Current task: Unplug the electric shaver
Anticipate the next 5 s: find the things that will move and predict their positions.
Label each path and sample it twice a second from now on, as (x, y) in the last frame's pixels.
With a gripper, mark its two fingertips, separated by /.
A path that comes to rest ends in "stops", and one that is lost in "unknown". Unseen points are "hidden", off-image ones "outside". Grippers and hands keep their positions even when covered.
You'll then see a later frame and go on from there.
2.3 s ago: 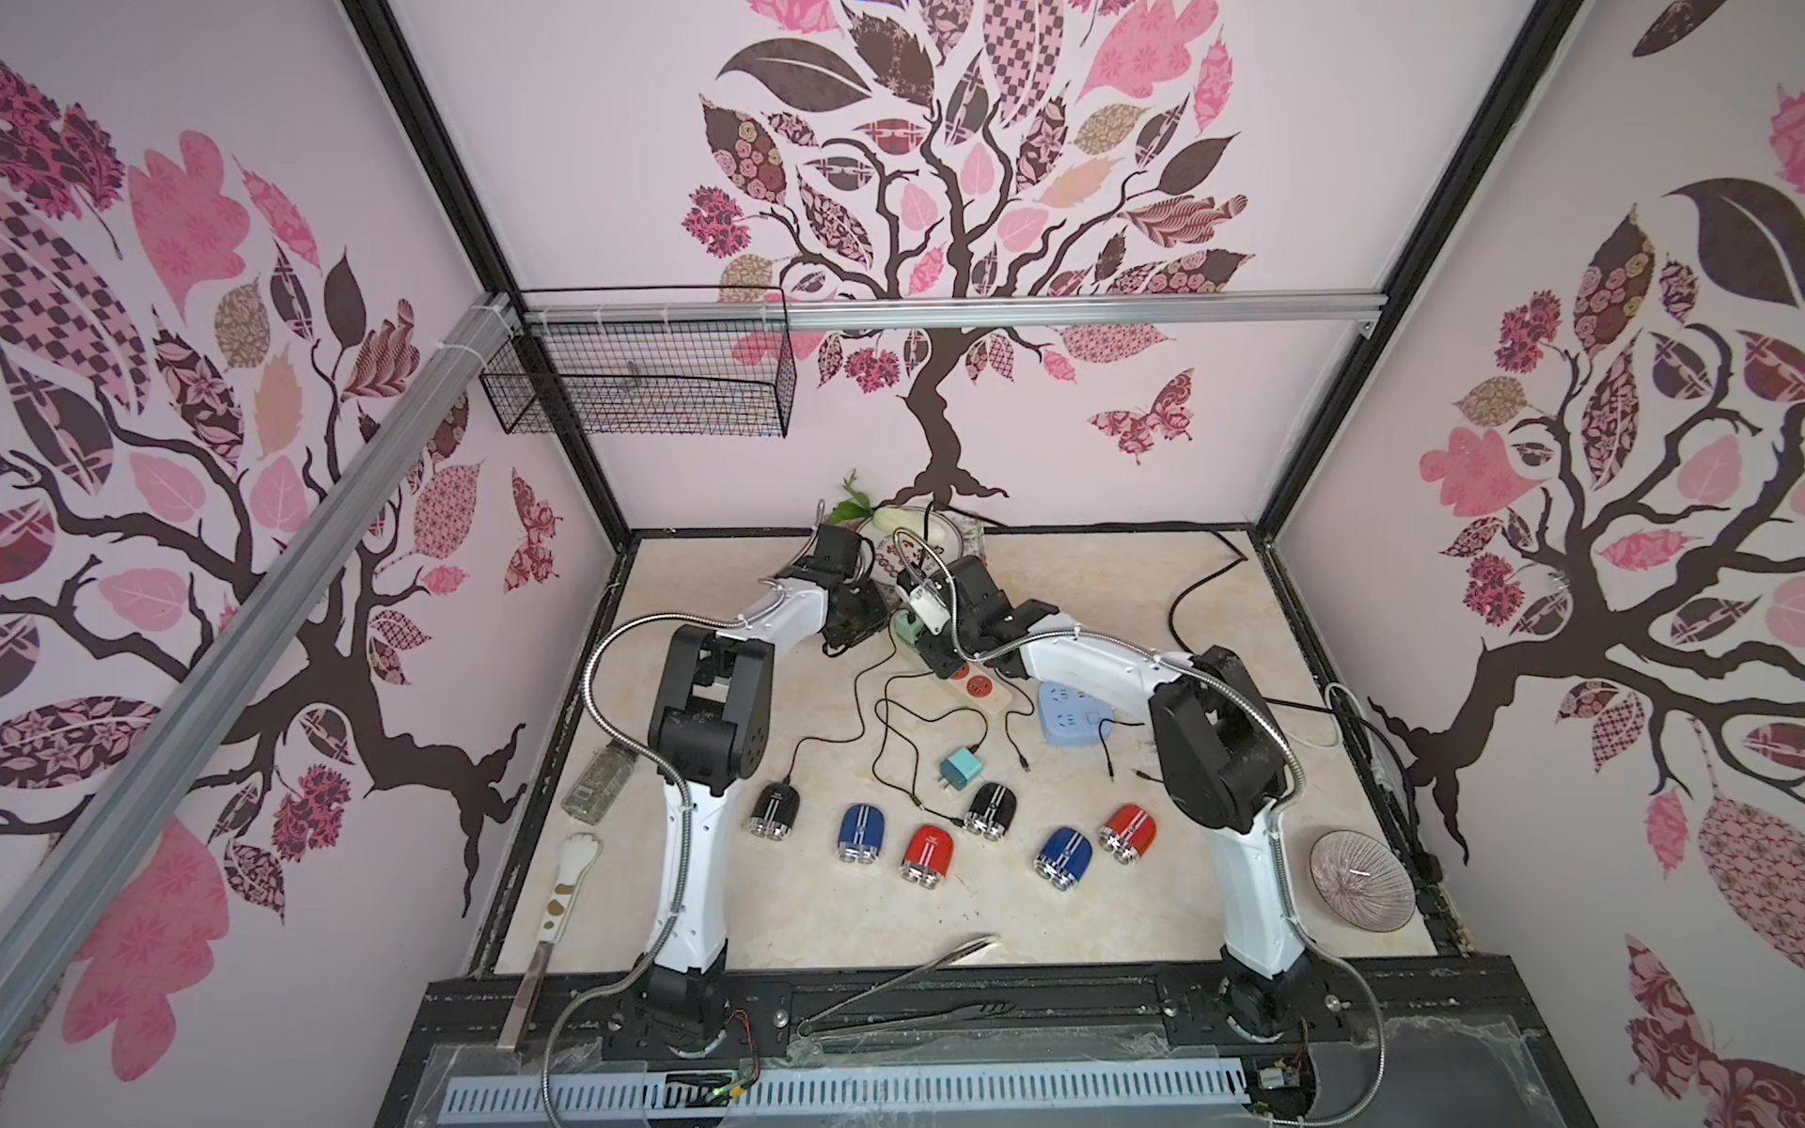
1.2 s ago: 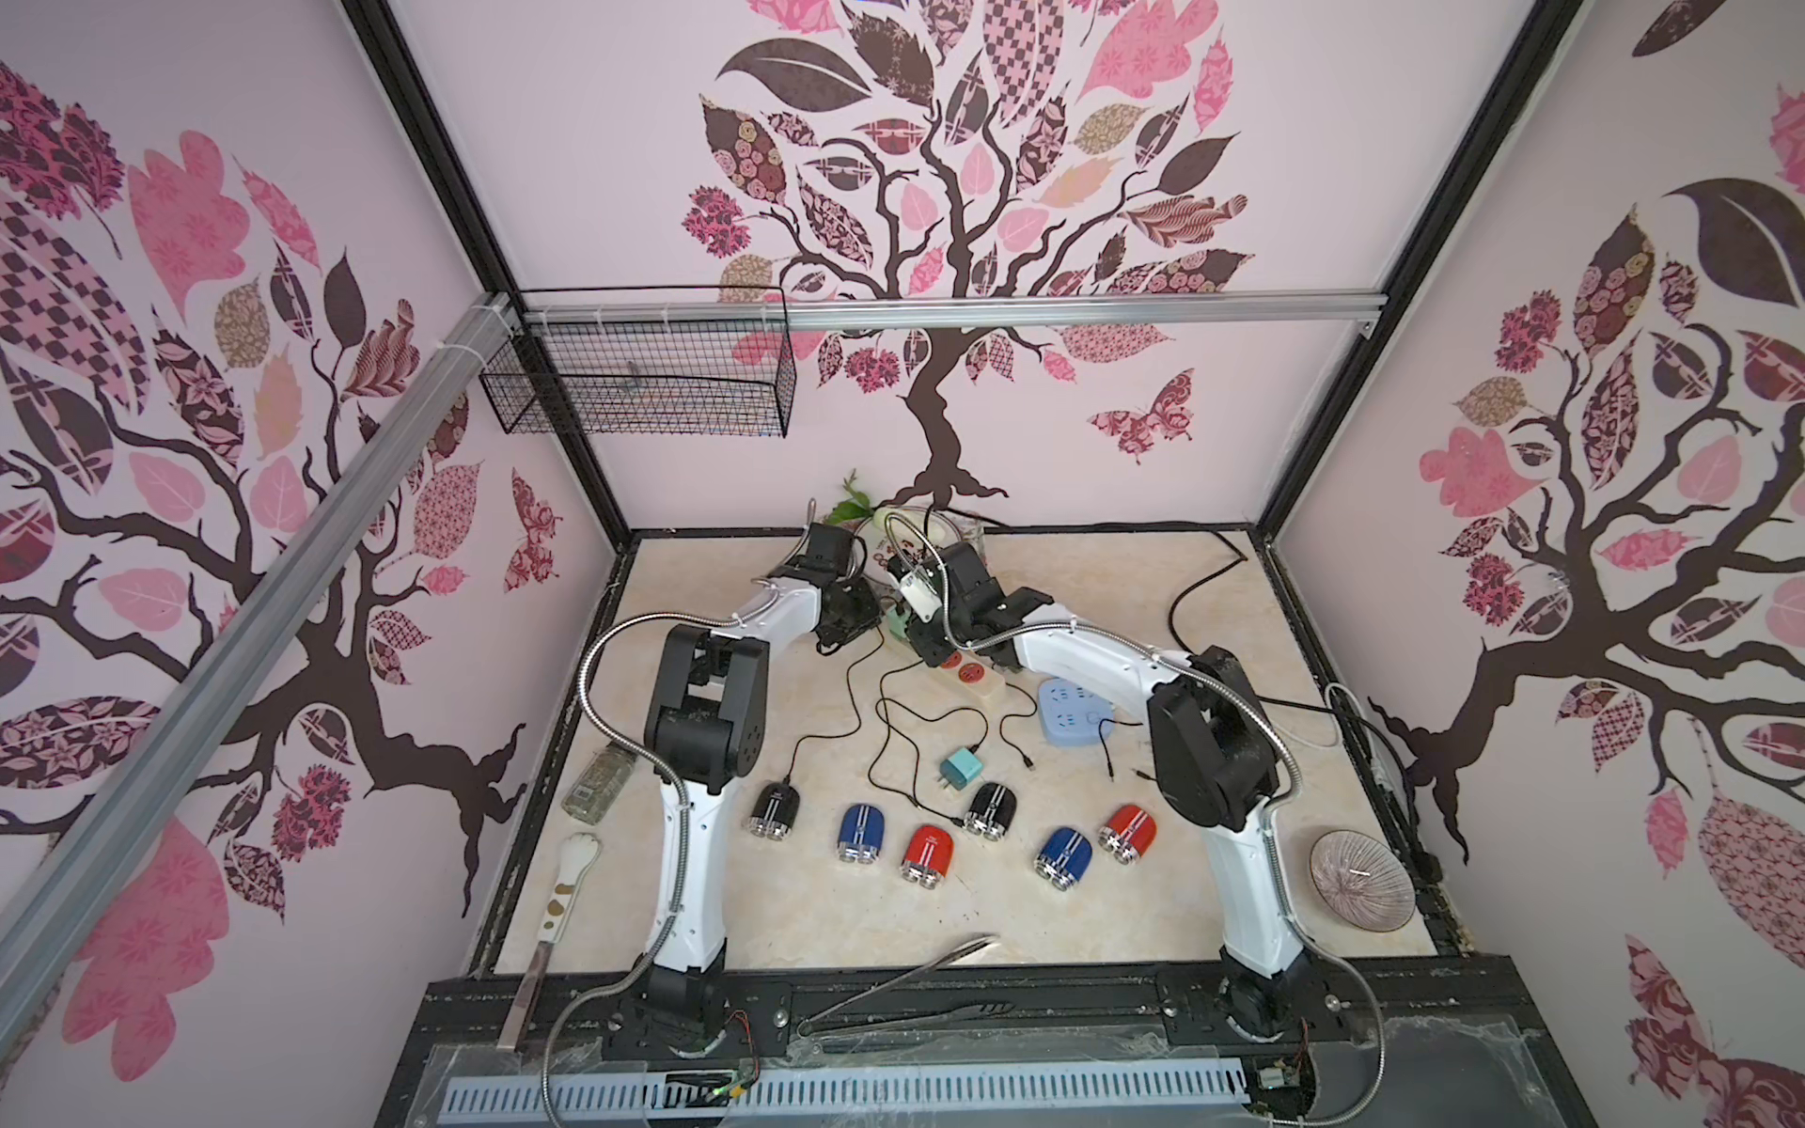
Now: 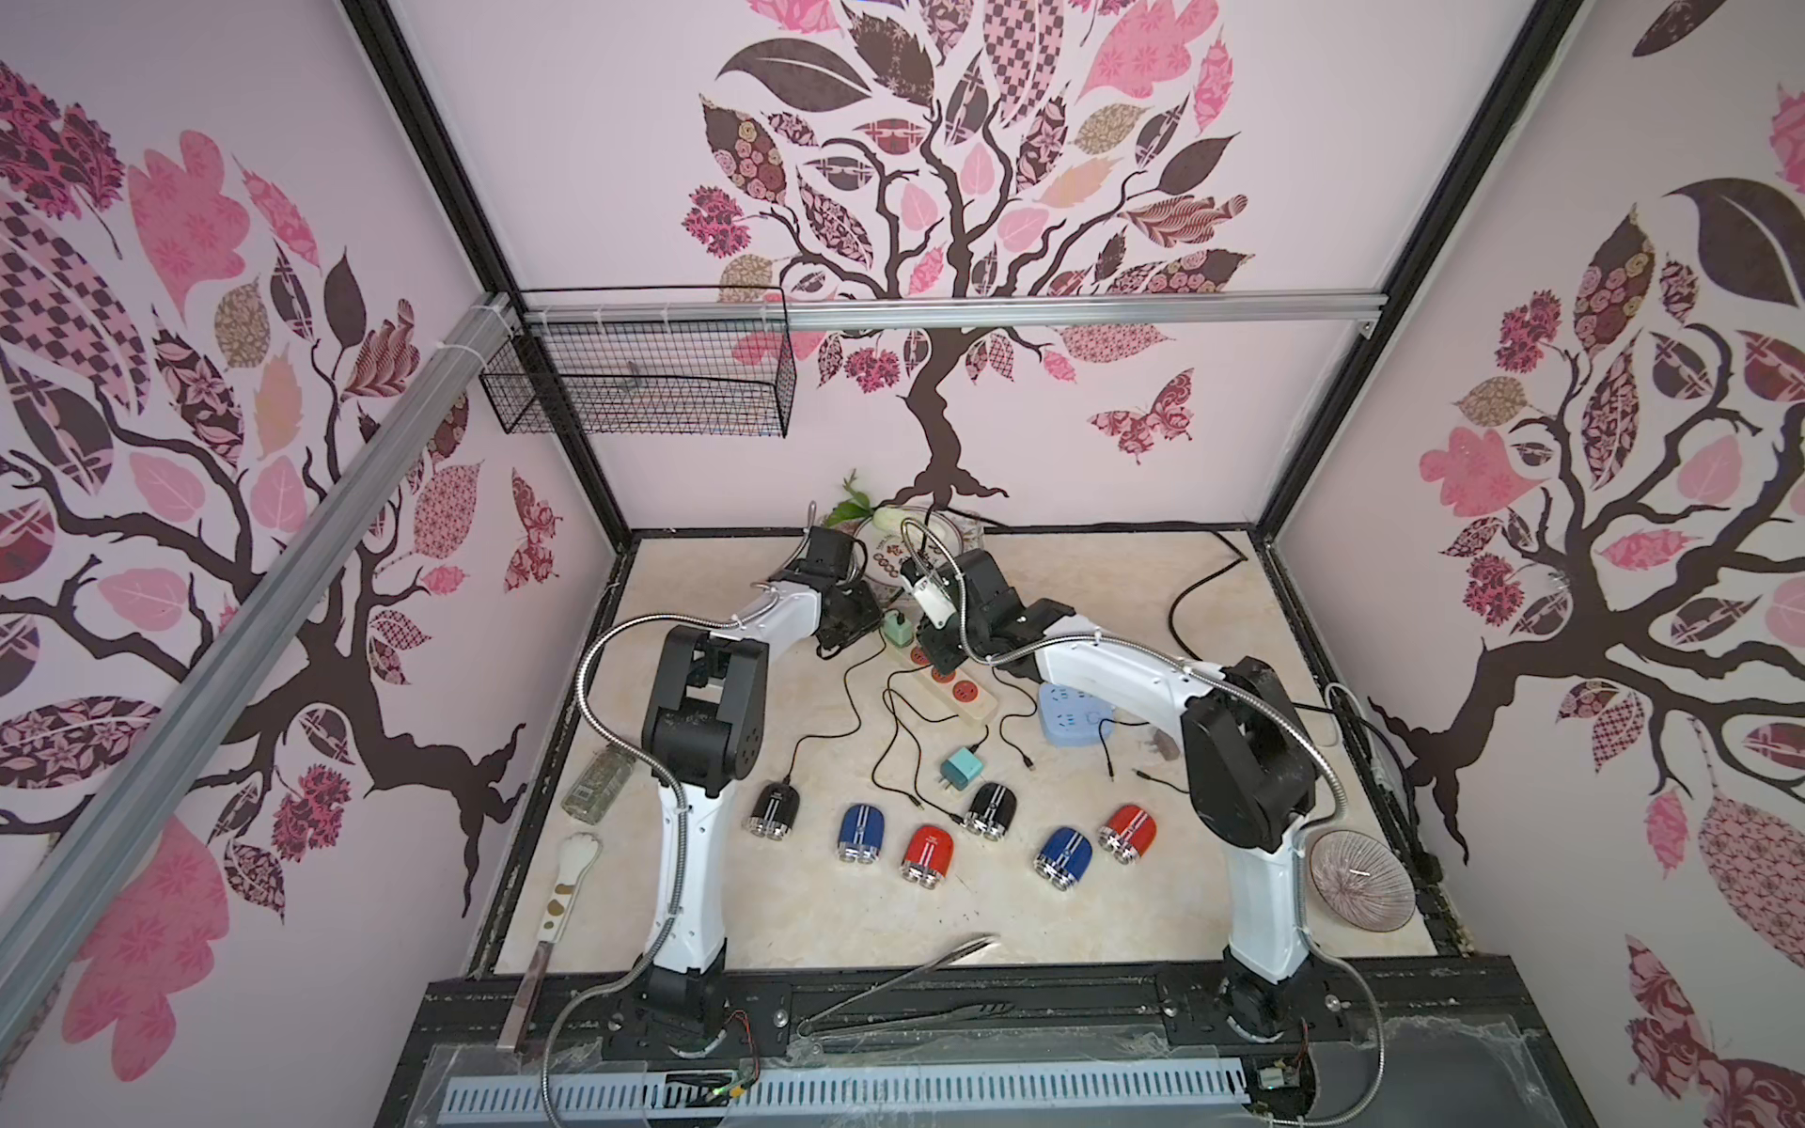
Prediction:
yellow power adapter: (922, 651) (917, 676) (897, 706) (886, 735) stops
left gripper: (883, 606)/(871, 626) (876, 601)/(865, 621) (863, 616)/(852, 634) (855, 642)/(844, 658) (859, 646)/(848, 663) (859, 649)/(848, 666) (859, 653)/(847, 669) (858, 656)/(846, 673) (862, 657)/(851, 676) (890, 667)/(877, 687) (919, 681)/(905, 699)
right gripper: (919, 657)/(936, 637) (914, 682)/(928, 660) (896, 713)/(900, 689) (888, 742)/(883, 718) (893, 752)/(885, 729) (908, 760)/(903, 736) (924, 768)/(925, 744) (941, 777)/(946, 751) (949, 785)/(947, 760) (953, 781)/(948, 757) (956, 769)/(949, 748)

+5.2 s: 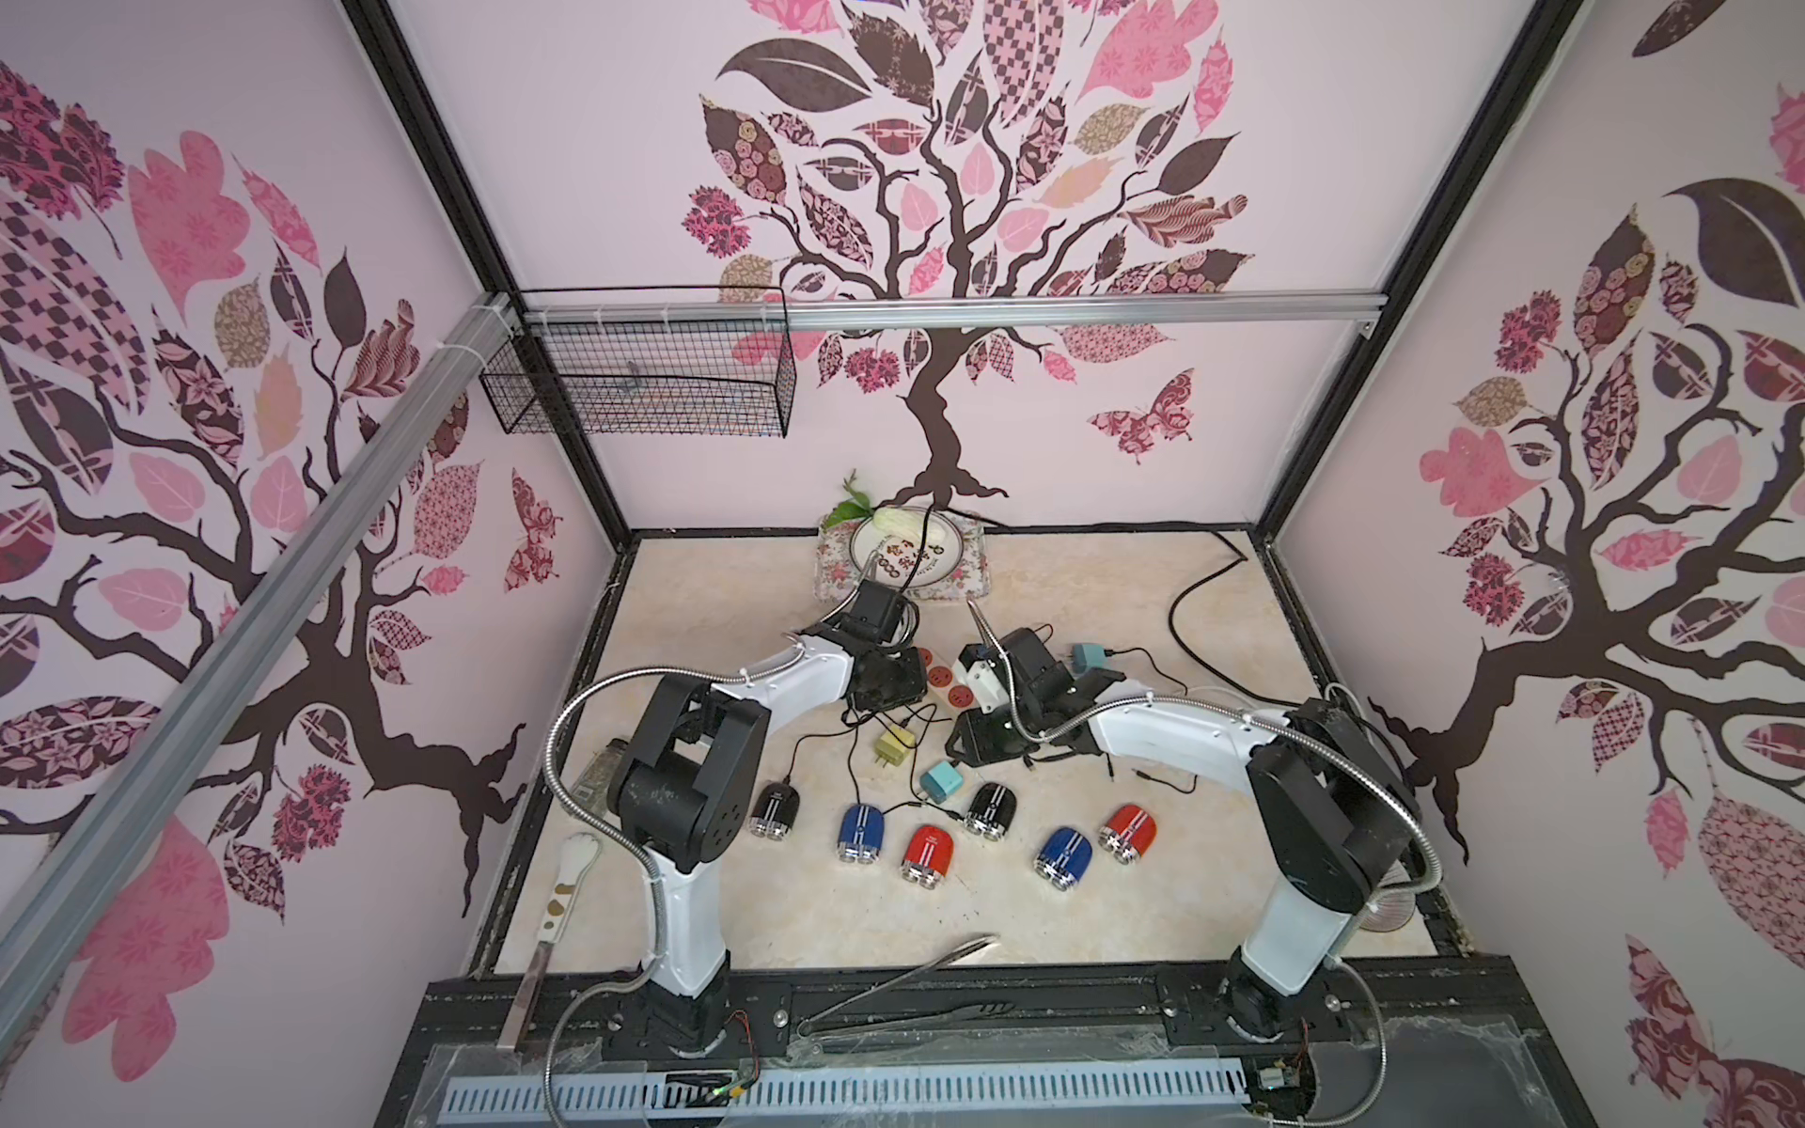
left gripper: (928, 685)/(914, 702) (934, 685)/(919, 702) (936, 677)/(922, 697) (936, 677)/(922, 697) (942, 640)/(931, 660) (883, 643)/(877, 666) (821, 742)/(829, 770) (805, 791)/(790, 826) (809, 799)/(786, 825) (802, 801)/(777, 816) (795, 804)/(767, 807)
right gripper: (956, 764)/(948, 744) (948, 770)/(939, 750) (939, 775)/(931, 756) (942, 781)/(931, 761) (962, 733)/(948, 711) (959, 708)/(945, 682) (897, 733)/(880, 705) (879, 754)/(860, 731) (875, 766)/(855, 746) stops

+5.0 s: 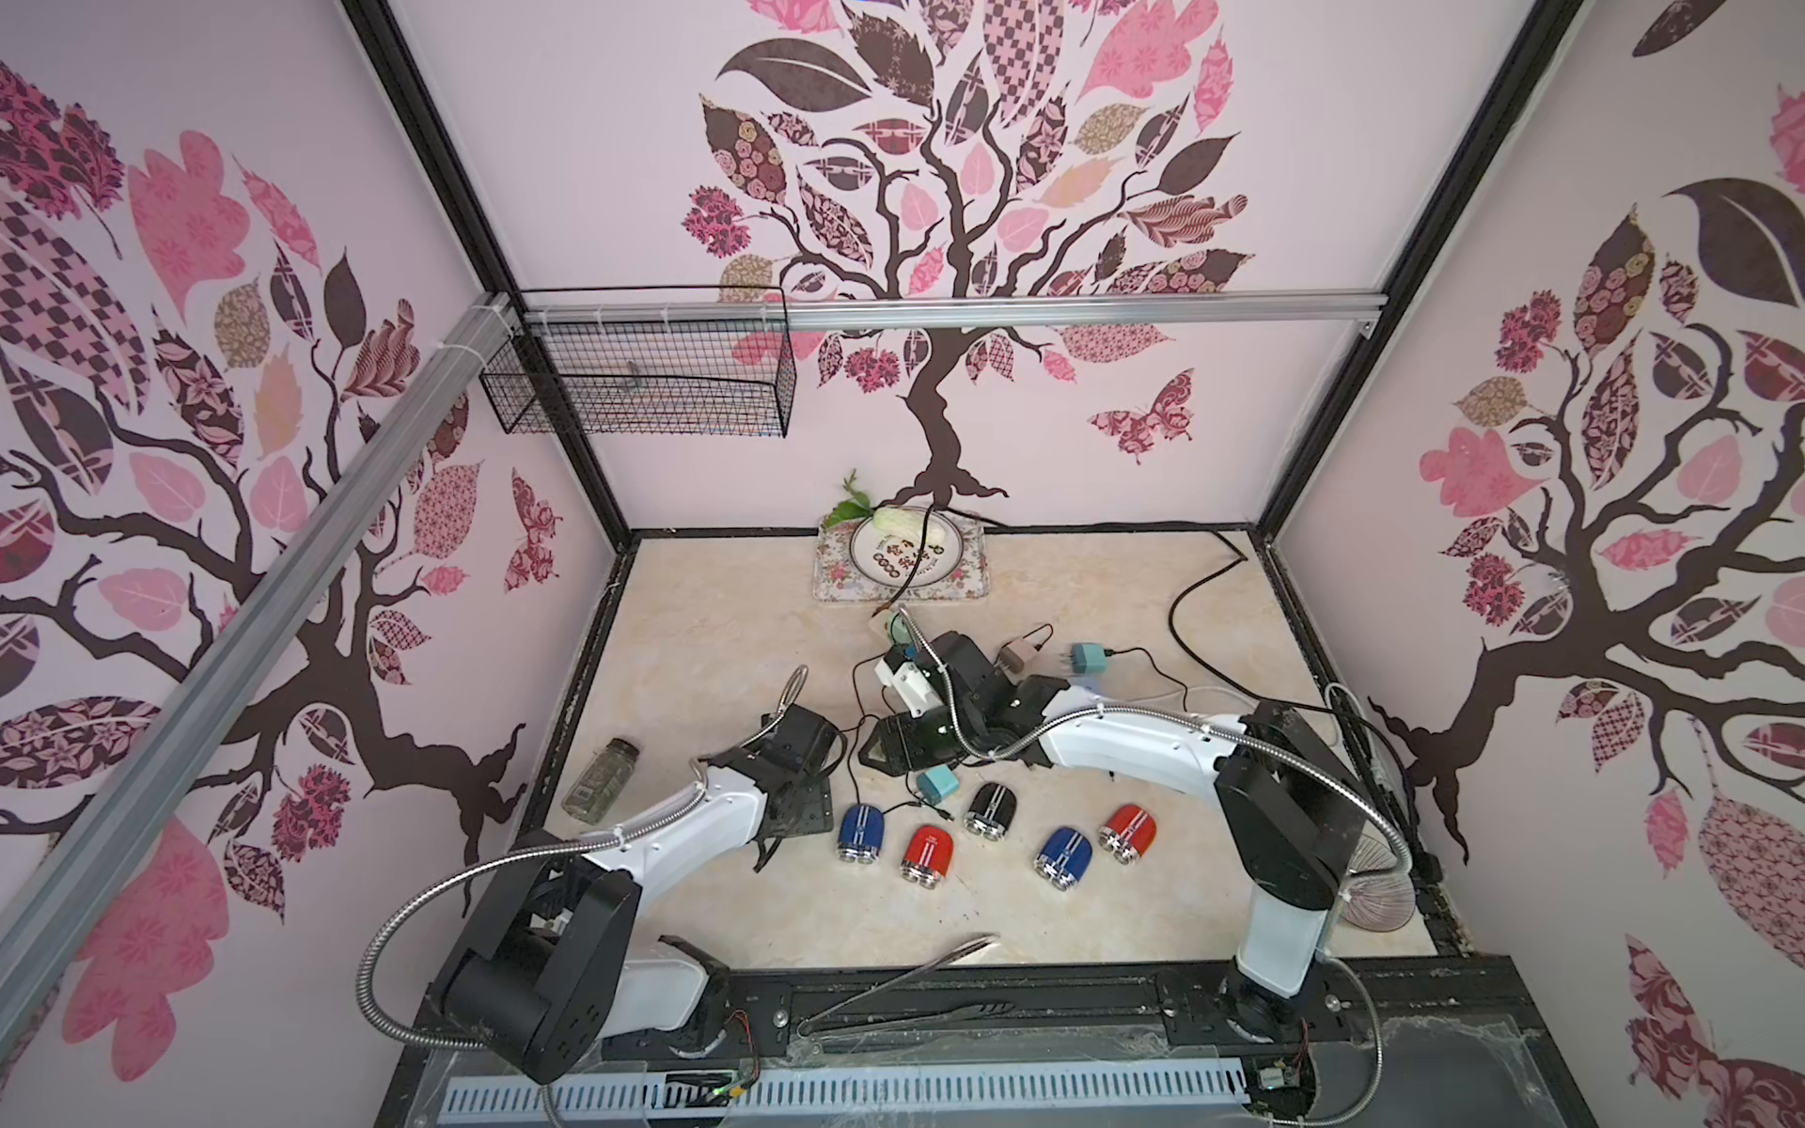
black charging cable: (843, 716) (843, 716) (847, 706) (848, 698) (846, 696) (844, 694) (843, 694) (843, 691) (843, 691) (835, 680) (829, 677)
left gripper: (795, 804)/(767, 807) (793, 808)/(761, 802) (803, 801)/(771, 794) (818, 787)/(787, 785) (833, 773)/(801, 776) (848, 759)/(815, 768) (860, 750)/(826, 761) (860, 750)/(826, 761) (860, 750)/(826, 761) (852, 750)/(815, 759) (846, 750)/(809, 759)
right gripper: (877, 773)/(857, 756) (877, 775)/(859, 758) (877, 775)/(860, 759) (867, 762)/(852, 746) (852, 739)/(838, 724) (836, 717)/(823, 702) (829, 713)/(818, 699) (832, 722)/(823, 711) (829, 722)/(823, 713) (818, 716)/(812, 708) (812, 711)/(807, 705)

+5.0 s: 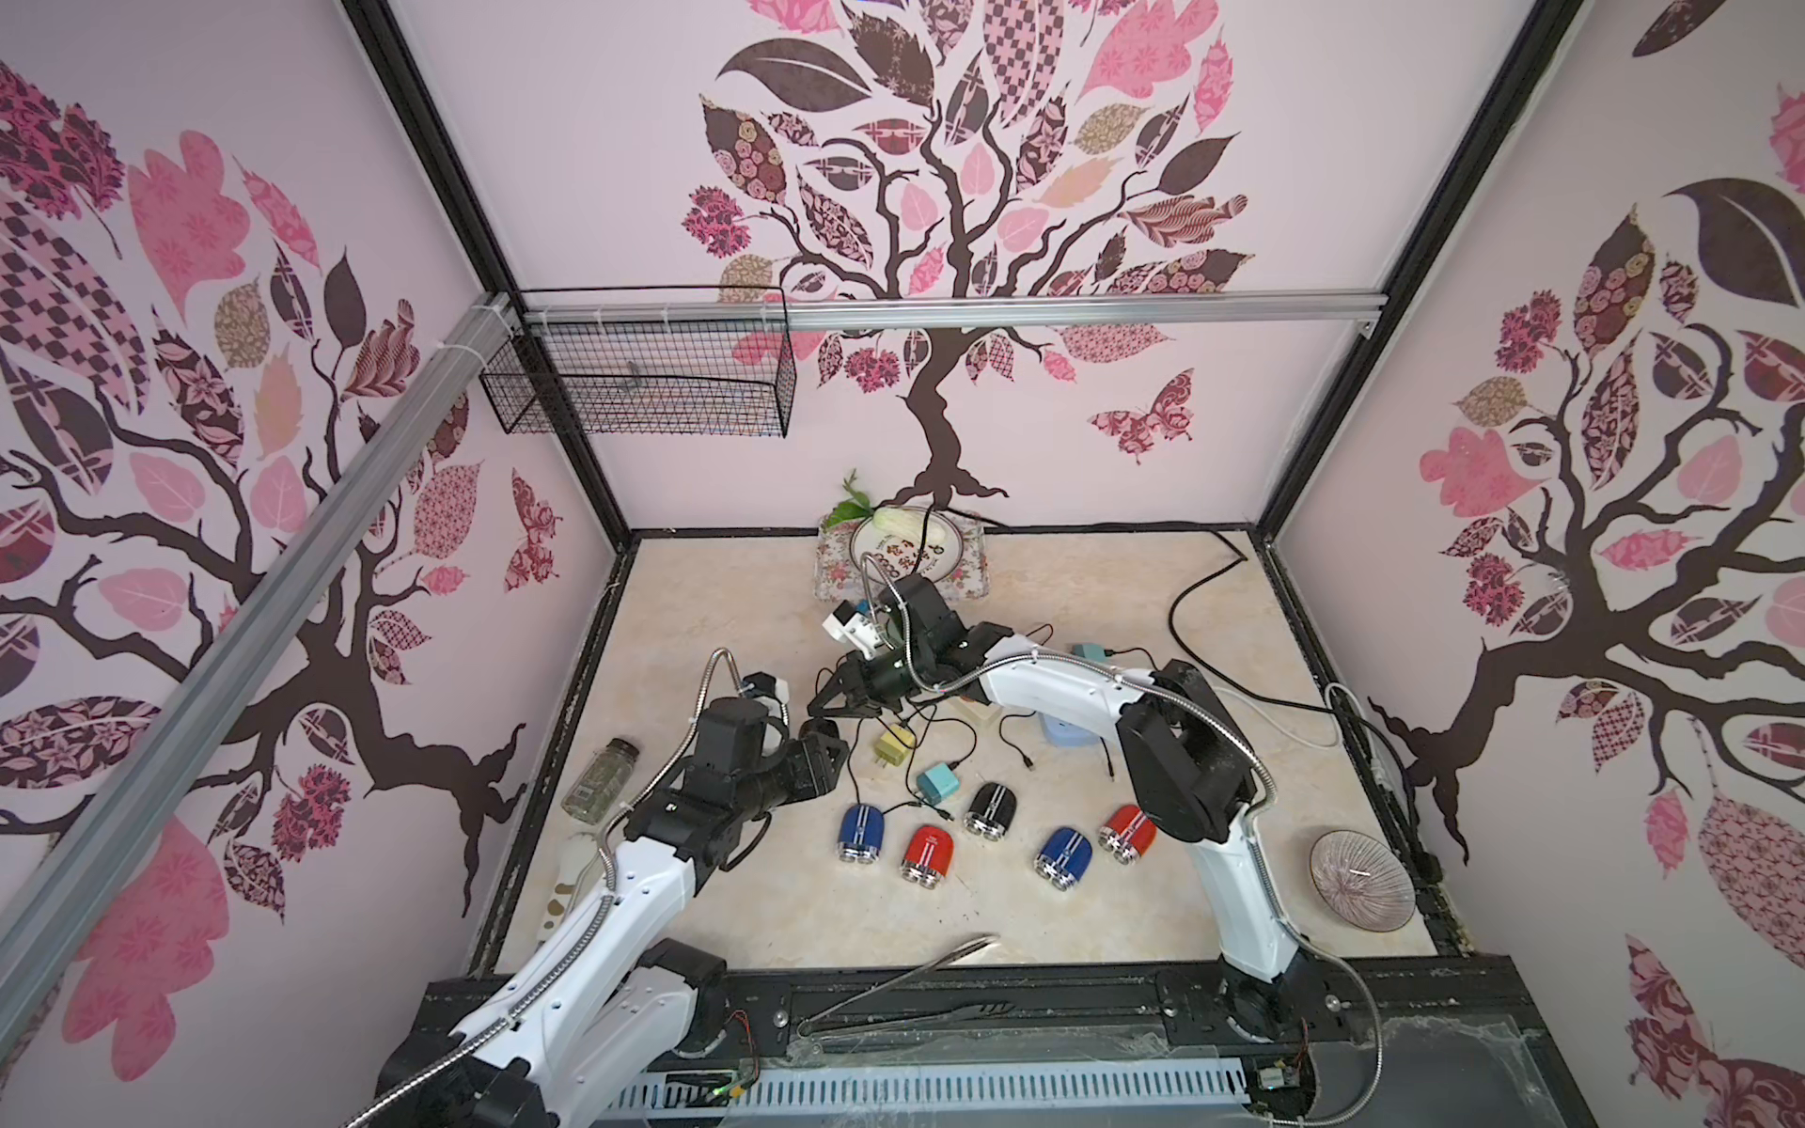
black electric shaver: (821, 747) (823, 773) hidden hidden hidden hidden hidden hidden (778, 826) stops
black charging cable: (829, 677) (843, 640) (841, 659) (822, 690) (821, 700) (823, 702) (823, 702) (823, 703) (823, 705) (826, 708) (840, 708)
left gripper: (846, 750)/(809, 759) (849, 773)/(812, 781) (816, 801)/(782, 805) (803, 822)/(767, 825) (801, 826)/(764, 829) (801, 826)/(764, 829) (802, 826)/(764, 829) (805, 823)/(760, 827) (809, 815)/(756, 821) (807, 792)/(756, 801) (821, 739)/(778, 750)
right gripper: (812, 711)/(807, 705) (823, 657)/(818, 649) (823, 685)/(818, 677) (805, 729)/(800, 721) (808, 743)/(803, 734) (816, 748)/(810, 739) (818, 750)/(812, 742) (817, 752)/(812, 743) (815, 756)/(809, 747) (818, 764)/(807, 750) (843, 739)/(826, 722)

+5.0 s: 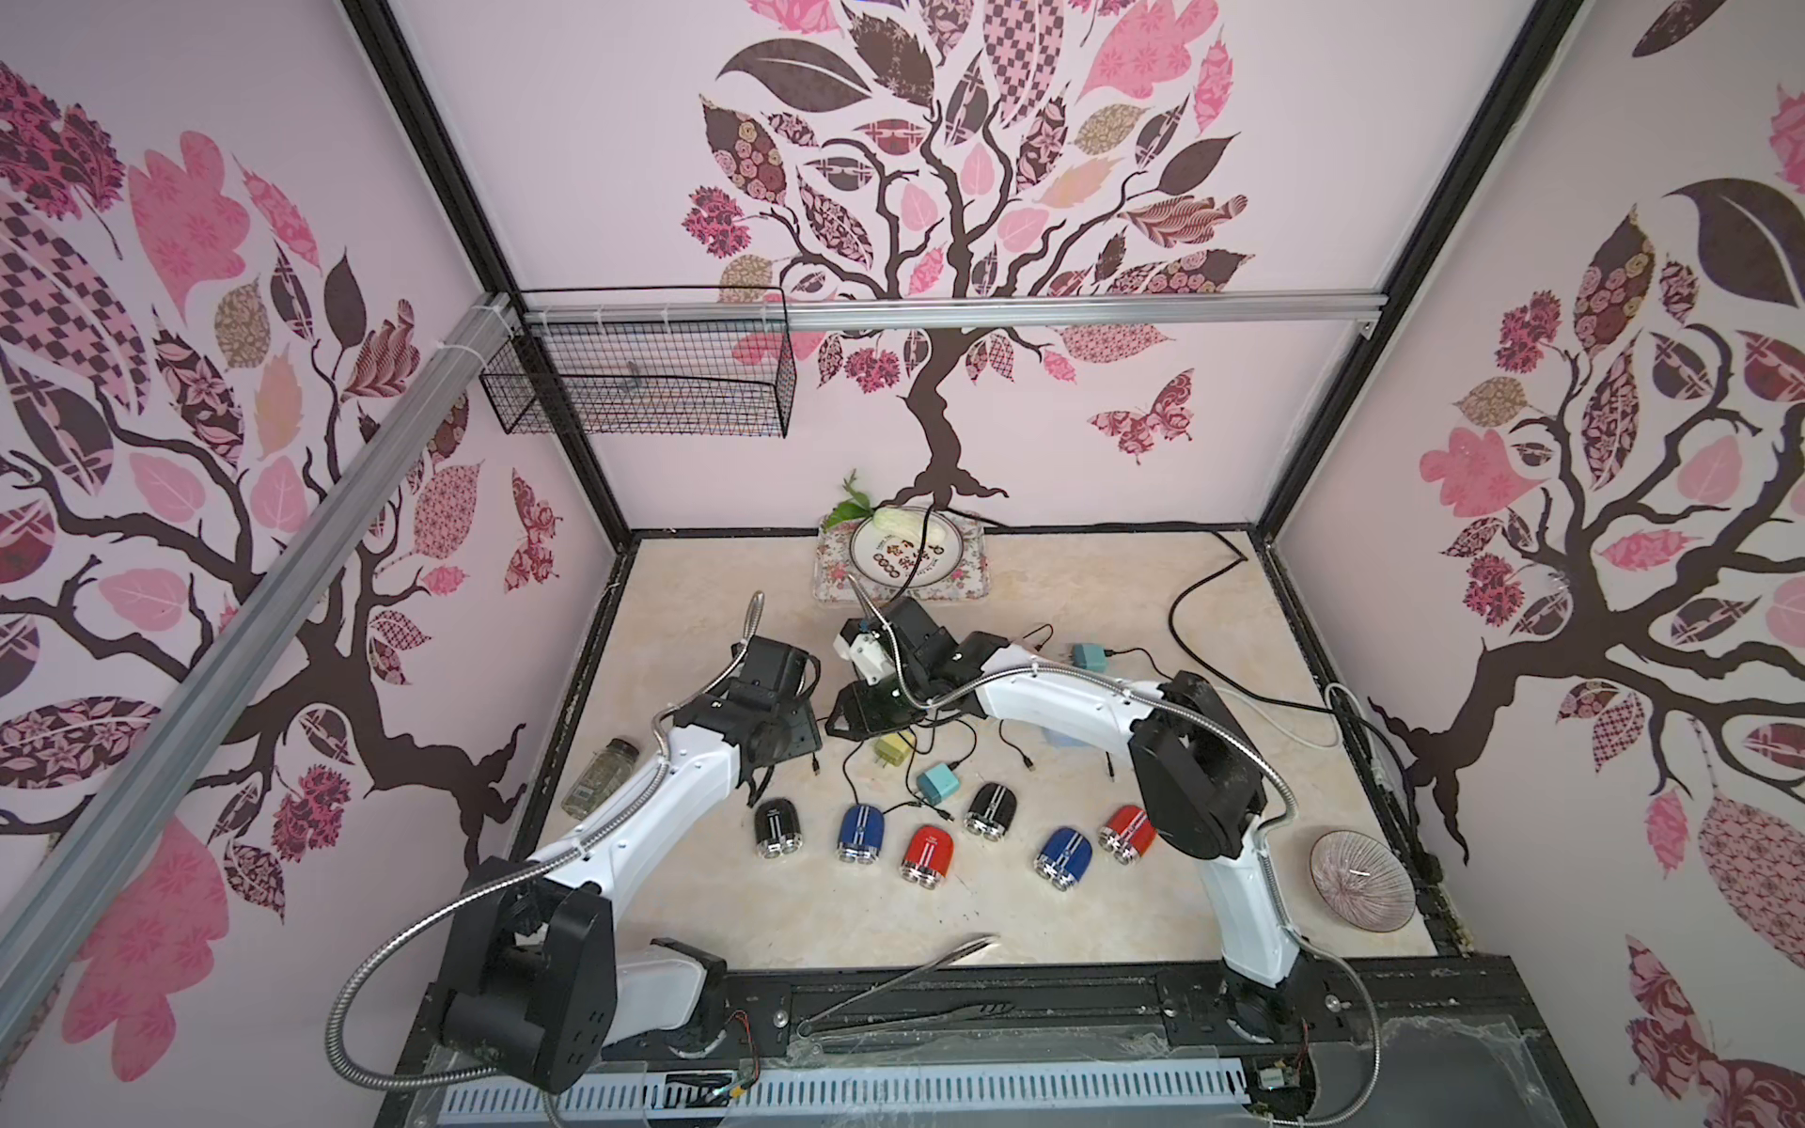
left gripper: (821, 739)/(778, 750) (849, 682)/(812, 699) (875, 640)/(850, 659) (864, 609)/(847, 632) (870, 612)/(856, 634) stops
right gripper: (843, 739)/(826, 722) (894, 705)/(880, 680) (906, 670)/(892, 642) (905, 658)/(889, 629) (905, 662)/(891, 631) (912, 663)/(905, 629) (909, 663)/(901, 631) (902, 653)/(903, 624) (896, 645)/(908, 620) stops

